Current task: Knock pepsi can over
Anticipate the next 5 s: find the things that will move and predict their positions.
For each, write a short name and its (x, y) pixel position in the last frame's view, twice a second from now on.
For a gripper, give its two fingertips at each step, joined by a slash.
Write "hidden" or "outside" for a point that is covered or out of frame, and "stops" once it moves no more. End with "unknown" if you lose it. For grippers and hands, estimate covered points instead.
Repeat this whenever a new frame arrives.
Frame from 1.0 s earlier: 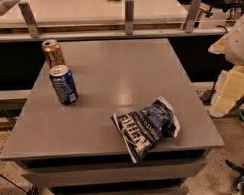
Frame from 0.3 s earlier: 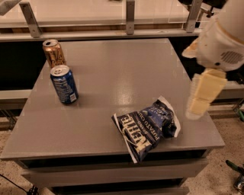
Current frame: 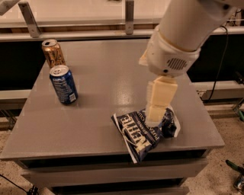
white gripper with yellow fingers: (152, 124)/(140, 62) (126, 131)/(112, 68) (111, 123)/(96, 65) (99, 107)/(88, 55) (88, 100)/(82, 53) (79, 102)/(76, 57) (71, 105)/(71, 62) (65, 109)/(68, 67) (59, 109)/(66, 72) (58, 101)/(64, 75) (63, 95)/(65, 73)

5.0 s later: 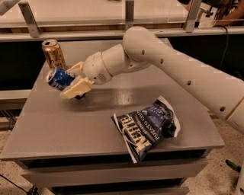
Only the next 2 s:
blue pepsi can: (66, 83) (77, 76) (82, 77) (91, 80) (108, 82)
white gripper with yellow fingers: (63, 95)/(65, 73) (76, 89)/(75, 68) (83, 90)/(81, 69) (90, 95)/(87, 70) (100, 102)/(93, 68)

